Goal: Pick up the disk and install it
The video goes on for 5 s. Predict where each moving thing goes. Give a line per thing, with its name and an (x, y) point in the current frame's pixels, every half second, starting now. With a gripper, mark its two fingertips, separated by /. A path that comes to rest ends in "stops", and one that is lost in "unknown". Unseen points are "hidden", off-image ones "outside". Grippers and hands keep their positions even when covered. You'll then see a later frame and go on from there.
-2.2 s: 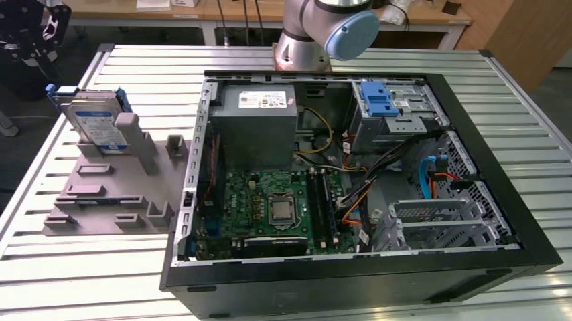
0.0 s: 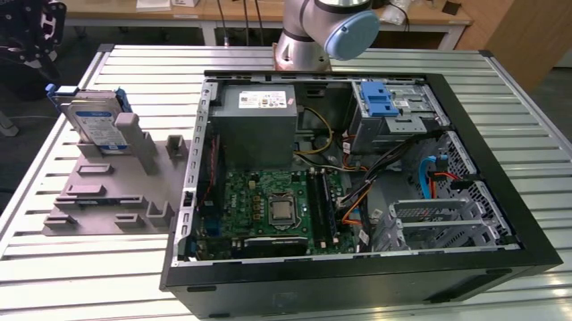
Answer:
gripper: (55, 78)/(54, 78) (55, 78)/(54, 78) (55, 79)/(55, 79) (55, 79)/(55, 79) (55, 79)/(55, 79) (55, 79)/(55, 80) (58, 79)/(58, 79) (59, 79)/(59, 80) (63, 78)/(57, 83) (69, 76)/(55, 91) (73, 76)/(54, 97)

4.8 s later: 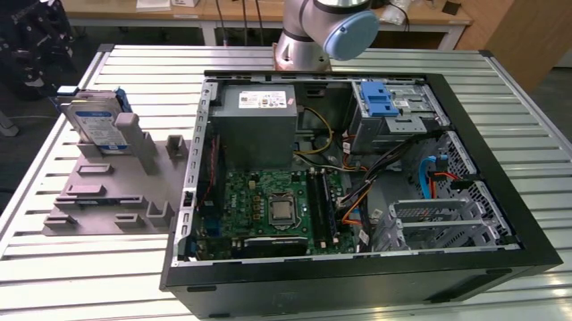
gripper: (71, 76)/(55, 95) (75, 78)/(57, 99) (76, 80)/(60, 102) (76, 82)/(60, 103) (79, 86)/(63, 107) (79, 88)/(64, 108) (79, 91)/(66, 109) (80, 95)/(68, 112) (80, 98)/(69, 113) stops

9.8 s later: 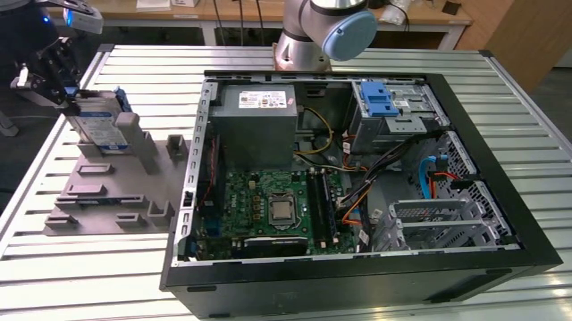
hard disk in blue caddy: (97, 120) (97, 120) (96, 119) (95, 117) (95, 116) (95, 116) (94, 114) (93, 113) (93, 112) stops
gripper: (81, 105)/(75, 116) (81, 105)/(75, 116) (80, 104)/(74, 114) (78, 101)/(72, 112) (78, 100)/(71, 111) (78, 100)/(71, 111) (77, 99)/(70, 109) (76, 97)/(69, 107) (74, 95)/(68, 105) stops

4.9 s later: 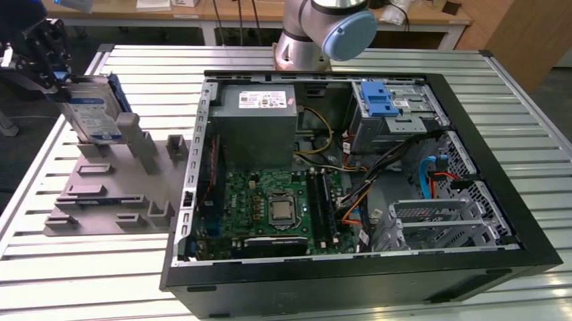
hard disk in blue caddy: (91, 109) (90, 107) (89, 105) (88, 103) (86, 100) (85, 98) (85, 97) stops
gripper: (72, 92)/(65, 102) (71, 90)/(64, 100) (70, 88)/(63, 98) (68, 85)/(61, 96) (66, 82)/(59, 93) (64, 79)/(57, 89) (63, 77)/(55, 87) stops

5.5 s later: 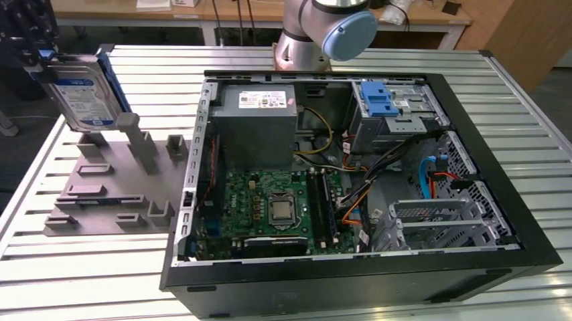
hard disk in blue caddy: (82, 92) (81, 90) (80, 89) (79, 87) (79, 86) (78, 84) (77, 82) (76, 80) (75, 79) stops
gripper: (60, 73)/(52, 83) (59, 70)/(51, 81) (58, 69)/(50, 79) (56, 67)/(48, 77) (55, 65)/(47, 75) (54, 63)/(46, 73) (53, 61)/(45, 72) (52, 60)/(43, 70) (51, 58)/(42, 68) (50, 56)/(41, 66) (48, 54)/(39, 64)

